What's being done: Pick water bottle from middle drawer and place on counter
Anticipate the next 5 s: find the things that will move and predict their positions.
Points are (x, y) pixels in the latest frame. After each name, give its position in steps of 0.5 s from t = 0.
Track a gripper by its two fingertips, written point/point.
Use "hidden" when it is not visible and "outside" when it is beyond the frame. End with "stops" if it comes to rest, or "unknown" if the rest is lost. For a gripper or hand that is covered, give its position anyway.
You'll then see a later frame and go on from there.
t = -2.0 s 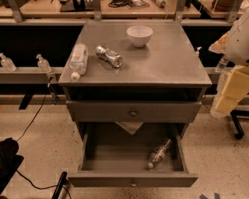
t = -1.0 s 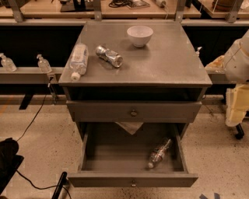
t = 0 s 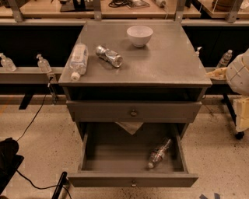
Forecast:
white gripper with yellow fingers: (205, 75)/(239, 131) (201, 84)/(239, 136) (197, 94)/(238, 142) (192, 105)/(235, 149) (184, 119)/(227, 157) (173, 128)/(216, 162) (158, 141)/(199, 167) (150, 145)/(188, 168) (144, 143)/(178, 166) (141, 144)/(173, 166) (143, 148)/(165, 164)

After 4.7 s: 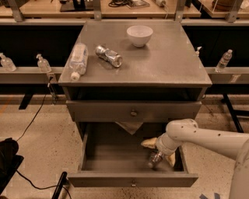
clear water bottle with red-striped label: (160, 153) (158, 152) (158, 149) (161, 146) (171, 140) (185, 142) (200, 138) (215, 125) (221, 95) (217, 73) (209, 69)
white gripper with yellow fingers: (141, 144)/(172, 166) (143, 151)/(161, 163) (147, 151)/(159, 160) (150, 148)/(161, 157) (162, 142)/(171, 152) (182, 140)/(191, 153) (203, 136)/(213, 151) (221, 125)/(233, 139) (227, 97)/(240, 110) (224, 73)/(236, 87) (217, 68)/(227, 83)

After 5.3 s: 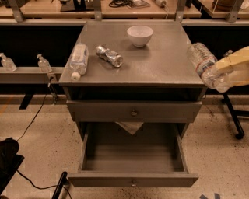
clear water bottle with red-striped label: (207, 67) (195, 58) (189, 55) (187, 56) (187, 57) (186, 58) (186, 59) (179, 58) (166, 57) (153, 55) (151, 54)
white gripper with yellow fingers: (214, 66)/(224, 81) (200, 60)/(210, 74) (192, 57)/(198, 71) (188, 58)/(193, 72) (185, 59)/(190, 73) (183, 59)/(188, 74) (181, 59)/(186, 75) (178, 53)/(185, 76) (175, 41)/(189, 84) (179, 37)/(194, 85) (189, 31)/(201, 81)

